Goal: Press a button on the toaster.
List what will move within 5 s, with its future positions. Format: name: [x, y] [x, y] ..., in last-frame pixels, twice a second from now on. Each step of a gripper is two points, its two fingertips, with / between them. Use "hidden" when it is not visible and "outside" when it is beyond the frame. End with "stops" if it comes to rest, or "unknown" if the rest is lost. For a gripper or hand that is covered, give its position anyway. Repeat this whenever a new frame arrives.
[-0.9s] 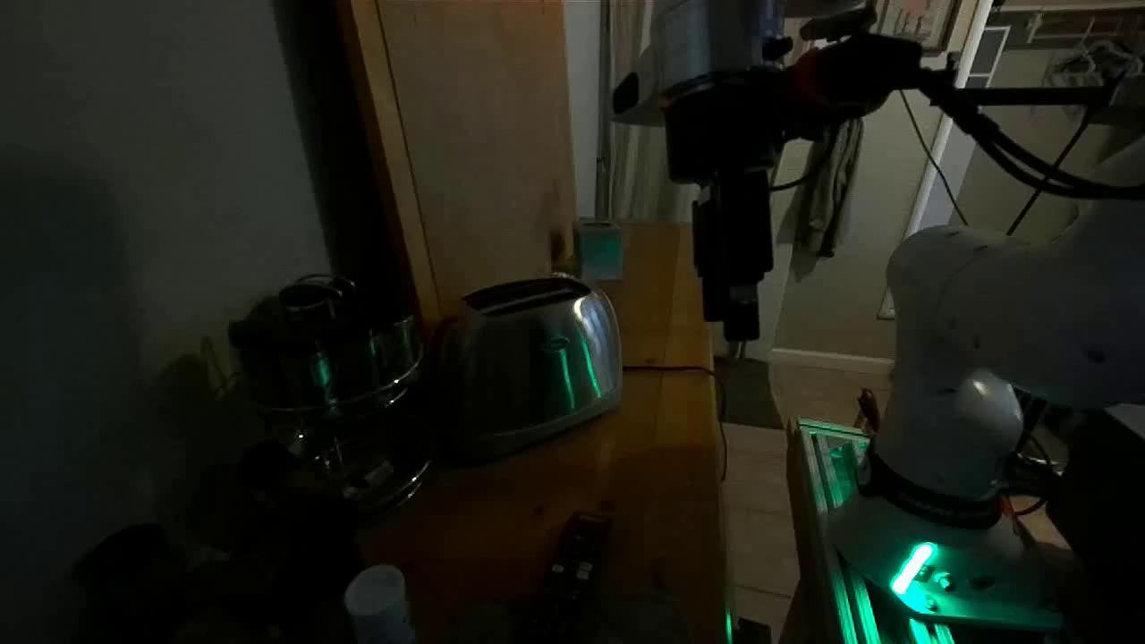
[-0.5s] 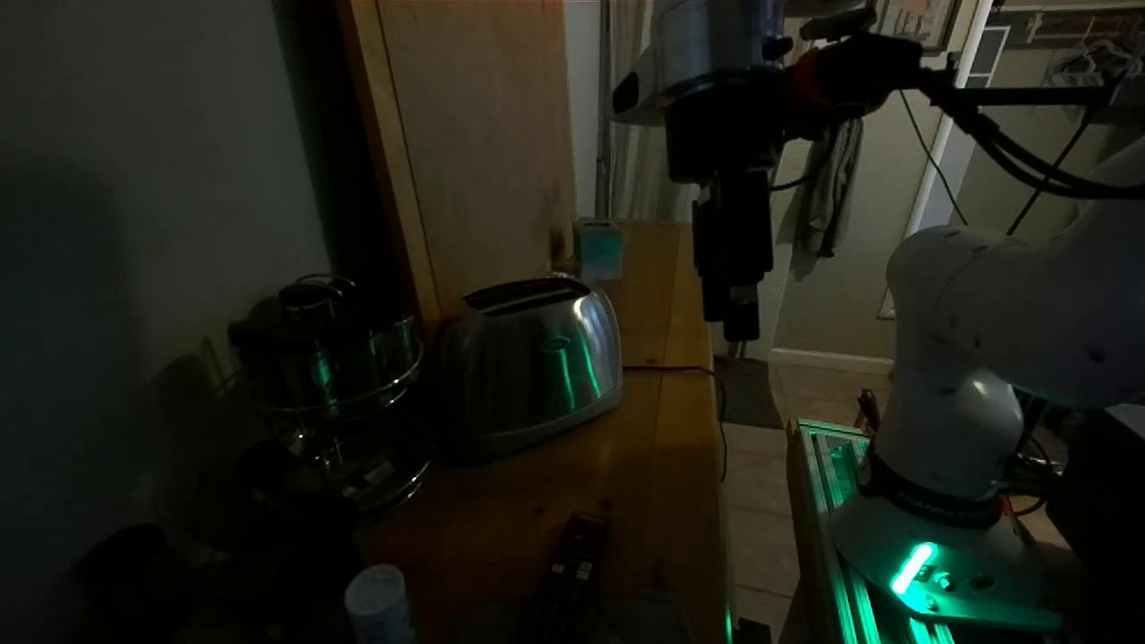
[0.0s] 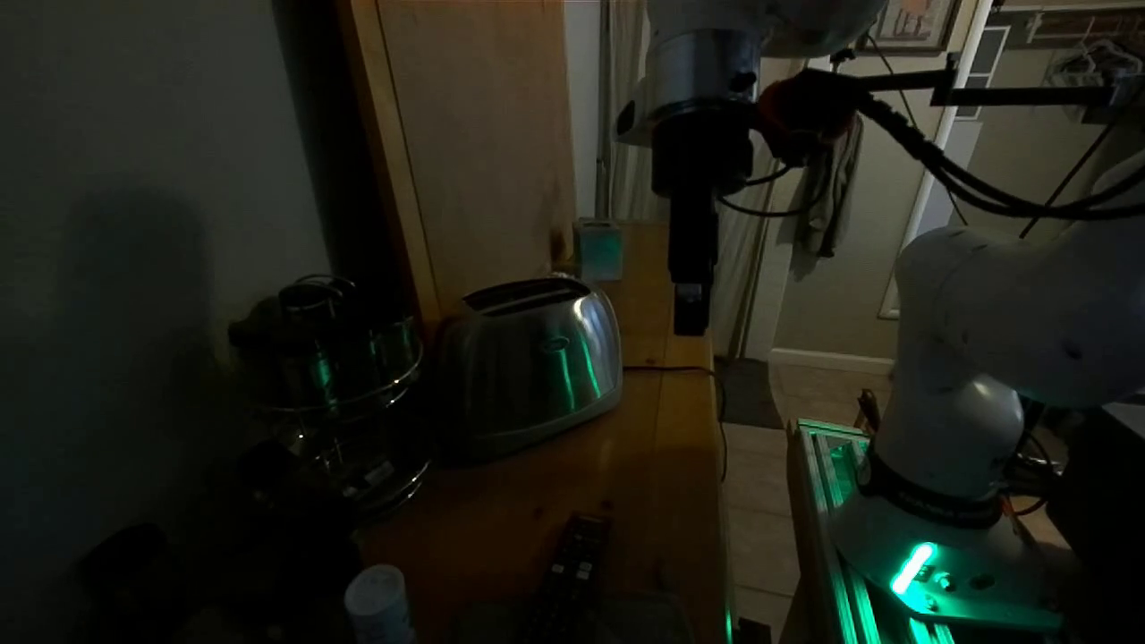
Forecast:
gripper: [696, 325]/[688, 334] [698, 313]/[663, 303] [697, 313]/[663, 304] [703, 309]/[653, 290] [705, 317]/[646, 296] [681, 328]/[625, 302] [648, 332]/[625, 319] [639, 342]/[639, 341] [641, 349]/[640, 349] [632, 347]/[632, 346] [628, 345]/[628, 344]

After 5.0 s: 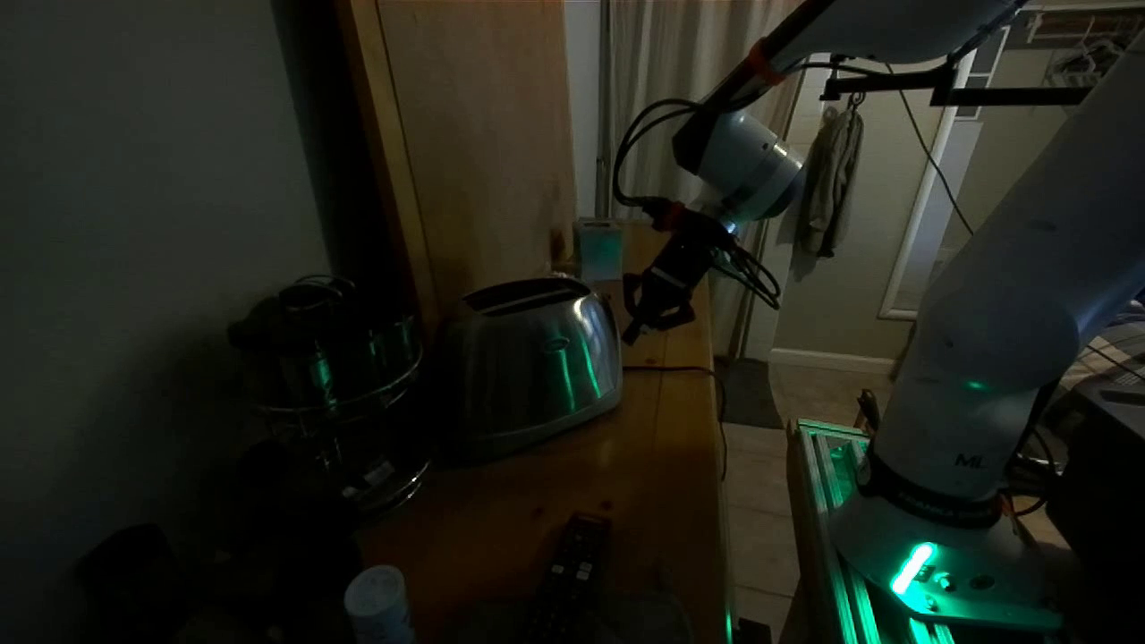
gripper: [628, 345]/[628, 344] [628, 346]/[627, 346] [627, 350]/[626, 349] [626, 350]/[626, 349] [625, 350]/[625, 349] [625, 350]/[625, 349] [624, 347]/[624, 347] [629, 341]/[615, 331] [670, 340]/[627, 322] [689, 306]/[637, 297] [673, 268]/[627, 262]

